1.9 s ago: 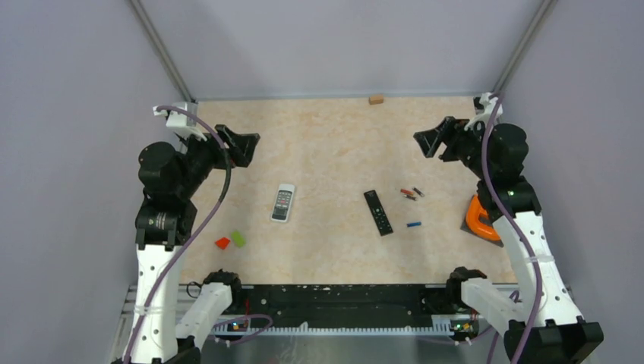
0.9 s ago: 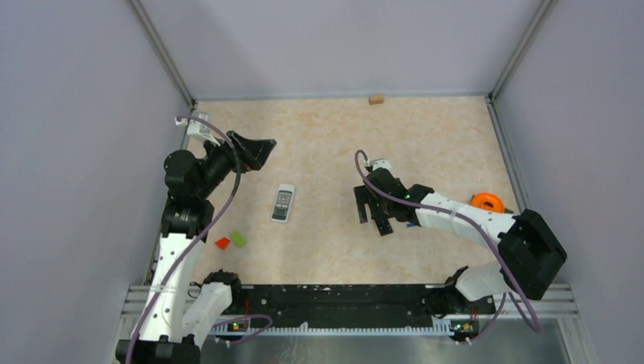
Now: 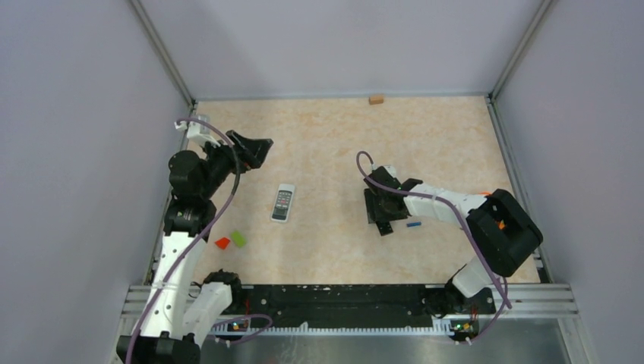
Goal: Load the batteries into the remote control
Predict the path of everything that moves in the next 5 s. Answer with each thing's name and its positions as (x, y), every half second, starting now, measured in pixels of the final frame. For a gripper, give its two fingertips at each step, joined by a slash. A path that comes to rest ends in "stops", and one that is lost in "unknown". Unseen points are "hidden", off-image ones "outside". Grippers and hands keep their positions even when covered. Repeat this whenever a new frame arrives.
black remote control: (378, 212) (356, 206) (330, 205) (315, 212) (309, 213) (301, 206) (300, 209) (297, 207) (297, 200) (311, 159) (307, 155)
robot's left gripper: (249, 144)/(270, 139) (262, 157)/(278, 148) (287, 192)/(300, 179) (303, 201)/(312, 192) (301, 199)/(304, 196) (291, 191)/(293, 188) (289, 198)/(292, 195) (288, 198)/(291, 195) (273, 197)/(289, 176) (284, 169)/(297, 158) (310, 158)/(311, 156)
robot's right gripper: (374, 219)/(392, 217) (366, 216)/(376, 215) (325, 208)/(332, 207) (311, 224)/(317, 223) (308, 222)/(318, 220) (302, 221)/(318, 210) (306, 222)/(319, 211) (306, 222)/(311, 218) (302, 216)/(305, 215) (317, 169)/(318, 169) (306, 172)/(306, 173)

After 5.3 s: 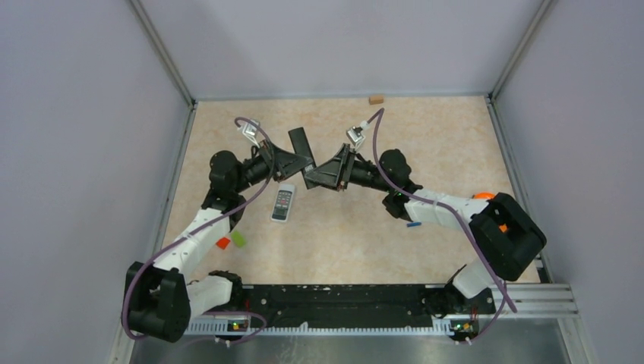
black remote control: (303, 158) (316, 178) (329, 203) (330, 214) (323, 193) (328, 161) (331, 130) (318, 125) (317, 129) (319, 137) (326, 159)
black battery cover: (299, 141) (316, 160) (334, 185) (338, 197) (335, 178) (346, 152) (353, 129) (340, 125) (339, 130) (340, 140) (345, 166)
robot's left gripper: (311, 159)/(311, 158) (324, 183)/(325, 183) (336, 210)/(336, 212) (337, 220)/(337, 222) (336, 208)/(337, 226) (301, 153)/(316, 160) (303, 132)/(308, 129) (311, 126)/(312, 122) (312, 124)/(313, 123) (315, 125)/(316, 124) (326, 147)/(326, 148)
robot's right gripper: (305, 174)/(307, 178) (320, 160)/(332, 153) (330, 195)/(334, 184) (341, 201)/(340, 194) (336, 192)/(336, 189) (342, 155)/(343, 154) (362, 124)/(361, 124) (340, 125)/(339, 126) (340, 127)/(339, 127) (337, 134)/(337, 135) (327, 158)/(330, 154)

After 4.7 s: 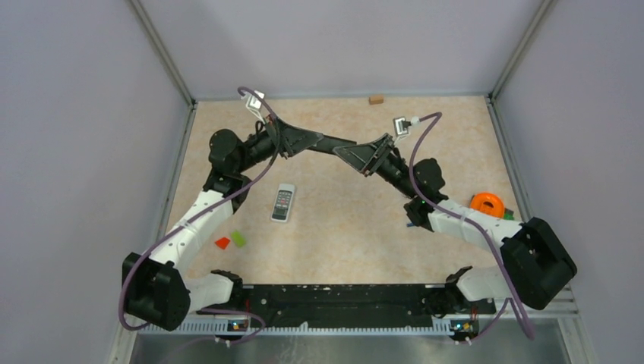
black remote control: (323, 144) (326, 162) (324, 162) (323, 158) (323, 157) (318, 149) stops
black battery cover: (343, 148) (344, 171) (342, 172) (340, 166) (340, 165) (335, 155) (334, 155) stops
robot's left gripper: (322, 135)/(323, 134) (326, 152)/(326, 153) (324, 151)/(324, 151) (323, 147)/(323, 147) (322, 147)/(322, 146) (316, 139)/(317, 138) (315, 140)/(316, 139) stops
robot's right gripper: (334, 147)/(336, 148) (327, 161)/(327, 159) (332, 164)/(332, 162) (333, 160)/(333, 159) (335, 160)/(335, 158) (342, 150)/(345, 152) (341, 152)/(343, 154) (341, 150)/(345, 154) (337, 153)/(340, 156) stops

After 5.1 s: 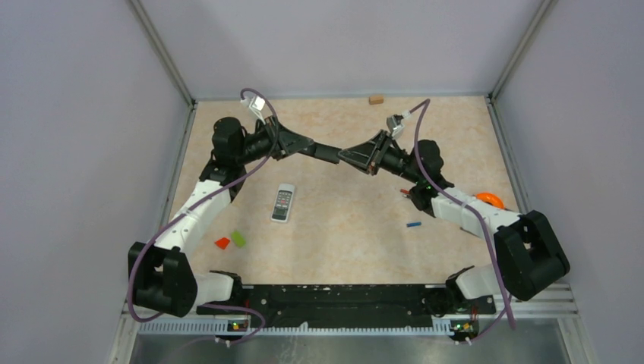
black remote control: (313, 149) (305, 154) (300, 159) (304, 162) (323, 181) (332, 188) (330, 179) (329, 172) (327, 166) (319, 160) (317, 162)
black battery cover: (328, 154) (326, 158) (345, 189) (358, 211) stops
robot's left gripper: (311, 141)/(313, 140) (304, 148)/(306, 146) (299, 157)/(301, 155) (303, 155)/(306, 153) (328, 171)/(331, 171) (337, 188)/(338, 190) (334, 170)/(340, 180) (336, 156)/(338, 157) (335, 157)/(336, 157) (325, 151)/(327, 152) (323, 154)/(326, 155)
robot's right gripper: (338, 153)/(339, 154) (338, 155)/(338, 156) (356, 183)/(357, 184) (367, 201)/(377, 208) (358, 184)/(372, 182) (337, 208)/(338, 198) (331, 203)/(331, 202) (327, 177)/(327, 177) (327, 180)/(329, 176) (377, 174)/(390, 179) (405, 209)/(420, 217)

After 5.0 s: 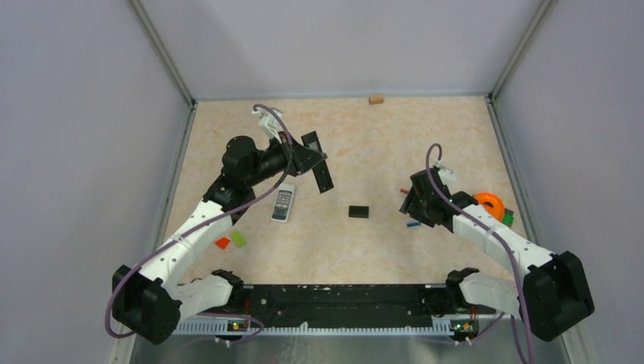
black remote control: (317, 162) (319, 165) (321, 167) (304, 159) (300, 158) (299, 158) (300, 158) (310, 161) (326, 165) stops
blue battery: (414, 224) (414, 224) (414, 224) (414, 224) hidden hidden hidden hidden (353, 179) (333, 170) (333, 171)
robot's left gripper: (323, 154)/(325, 154) (327, 158)/(329, 159) (327, 159)/(329, 160) (306, 149)/(308, 149) (303, 150)/(305, 150) (302, 149)/(305, 150) (302, 150)/(305, 150) (314, 154)/(317, 154) (331, 156)/(333, 156) stops
robot's right gripper: (405, 209)/(419, 216) (409, 217)/(423, 224) (396, 205)/(411, 200) (405, 222)/(415, 210) (409, 226)/(416, 217) (412, 229)/(417, 223) (413, 221)/(413, 220) (401, 185)/(402, 184) (347, 178)/(347, 178) (332, 166)/(333, 166) (334, 173)/(335, 172)

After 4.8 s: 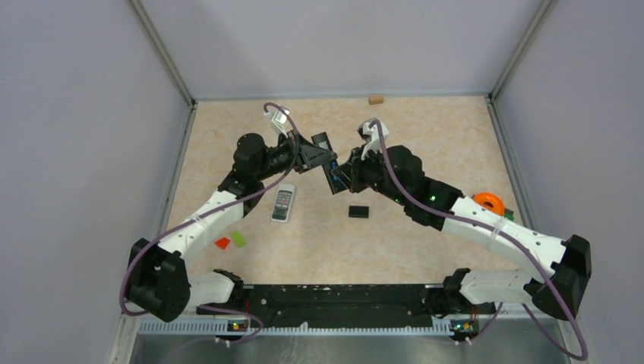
black remote control: (329, 163) (326, 161) (323, 159) (323, 158) (323, 151) stops
robot's left gripper: (334, 154)/(336, 154) (332, 151)/(333, 151) (329, 150)/(331, 149) (329, 149)/(330, 148) (328, 141)/(329, 141) stops
robot's right gripper: (334, 169)/(335, 169) (331, 174)/(332, 174) (327, 174)/(331, 172) (318, 172)/(338, 162) (340, 157)/(361, 160) (328, 155)/(340, 168) (324, 154)/(332, 166) (326, 151)/(331, 162) (322, 155)/(327, 165) stops

